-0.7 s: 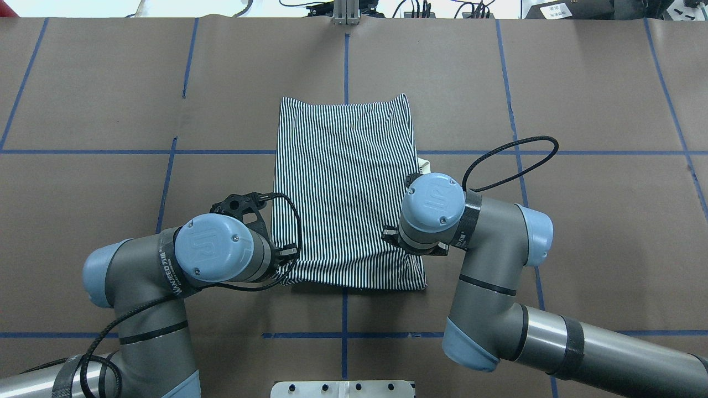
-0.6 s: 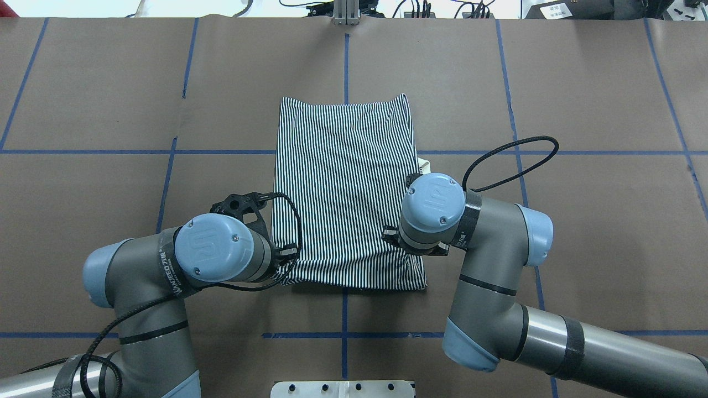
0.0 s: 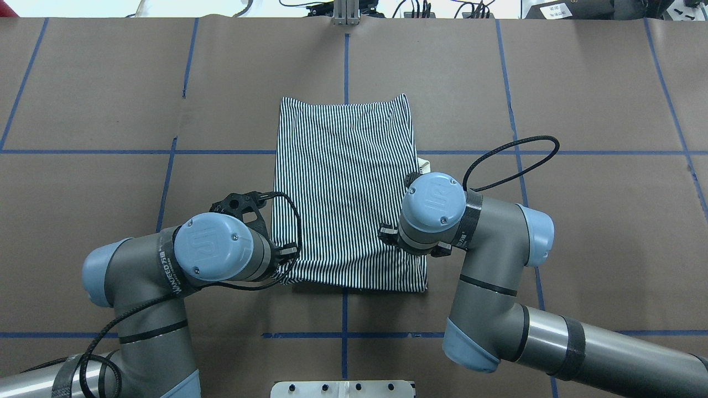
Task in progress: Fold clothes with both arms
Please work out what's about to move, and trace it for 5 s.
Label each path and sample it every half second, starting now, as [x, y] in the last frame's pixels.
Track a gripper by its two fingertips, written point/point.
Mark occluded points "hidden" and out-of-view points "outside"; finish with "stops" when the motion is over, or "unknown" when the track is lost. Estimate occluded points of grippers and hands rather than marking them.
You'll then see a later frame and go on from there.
black-and-white striped garment: [348, 195] [348, 195] [348, 195] [348, 195] [348, 195] [352, 204] [355, 218] [357, 210] [357, 190] [360, 176] [365, 152]
robot's left gripper: [275, 262]/[275, 262] [274, 261]/[275, 261] [274, 261]/[274, 261] [273, 260]/[274, 260] [274, 259]/[274, 259] [278, 266]/[278, 266] [279, 295]/[279, 294] [282, 278]/[282, 278] [282, 213]/[283, 213] [290, 189]/[290, 189] [283, 119]/[284, 118]
robot's right gripper: [397, 245]/[424, 252] [393, 244]/[433, 254] [396, 246]/[428, 254] [410, 250]/[412, 251] [406, 249]/[407, 249] [408, 254]/[410, 255] [412, 281]/[413, 281] [415, 251]/[416, 251] [403, 201]/[405, 202] [402, 174]/[404, 174] [409, 116]/[411, 117]

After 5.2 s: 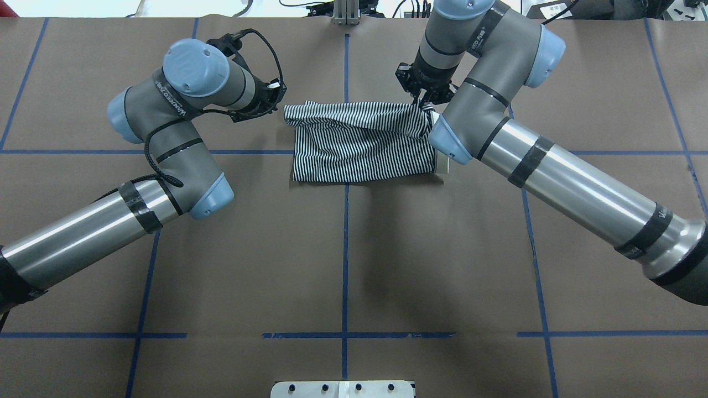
robot's left gripper: [271, 109]/[274, 106] [250, 108]/[279, 92] [216, 118]/[250, 100] [83, 113]/[124, 108] outside outside outside outside outside stops
robot's right gripper: [416, 103]/[421, 105] [414, 86]/[445, 97] [432, 83]/[469, 94] [560, 97]/[602, 99] outside outside outside outside outside outside outside

